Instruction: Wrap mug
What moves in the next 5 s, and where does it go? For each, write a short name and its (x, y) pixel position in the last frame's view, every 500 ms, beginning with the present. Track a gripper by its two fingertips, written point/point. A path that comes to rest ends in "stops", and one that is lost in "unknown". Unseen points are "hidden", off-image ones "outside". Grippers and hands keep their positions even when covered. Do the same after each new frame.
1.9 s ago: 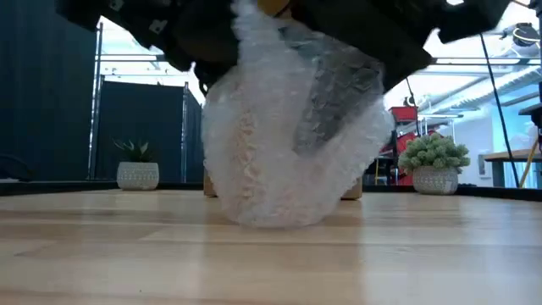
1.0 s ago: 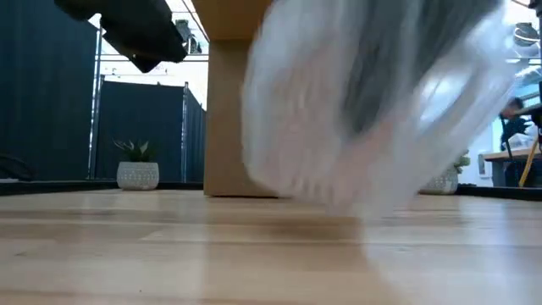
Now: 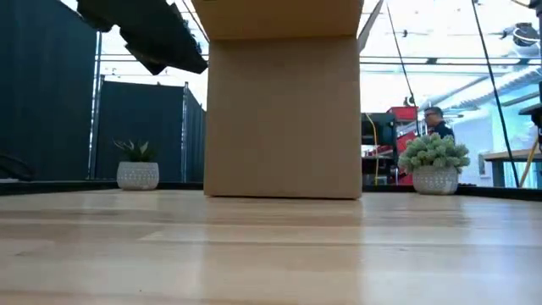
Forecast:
left gripper: (207, 67)/(156, 74) (206, 72)/(156, 76) (209, 74)/(158, 77) (210, 75)/(159, 77) (209, 75)/(159, 77) (211, 74)/(159, 76) (214, 74)/(161, 75) (214, 72)/(161, 72) (206, 75)/(177, 75) (193, 89)/(185, 88) (178, 110)/(173, 110)

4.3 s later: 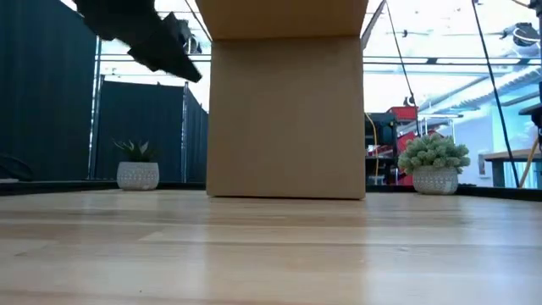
left gripper: (200, 80)/(191, 79) (182, 103)/(176, 103) (177, 119)/(172, 119) (177, 132)/(172, 133) (177, 143)/(172, 144) stops
right gripper: outside outside outside outside (304, 53)/(310, 58) (305, 47)/(312, 51) outside (317, 38)/(324, 42) outside (320, 34)/(327, 38) outside

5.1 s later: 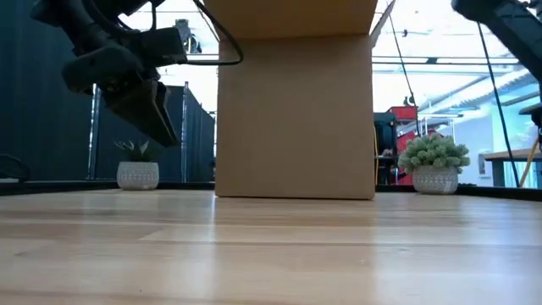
left gripper: (178, 144)/(170, 147) (172, 120)/(164, 121) (167, 97)/(157, 96) (154, 75)/(134, 85) (153, 77)/(121, 88) (156, 96)/(120, 104) (154, 97)/(122, 111) (153, 92)/(123, 113) (151, 109)/(118, 133) (144, 89)/(109, 120) (143, 75)/(105, 110)
right gripper: outside outside outside (391, 0)/(421, 29) (389, 31)/(423, 67) (392, 64)/(432, 106) (407, 75)/(445, 116) (423, 78)/(455, 117) stops

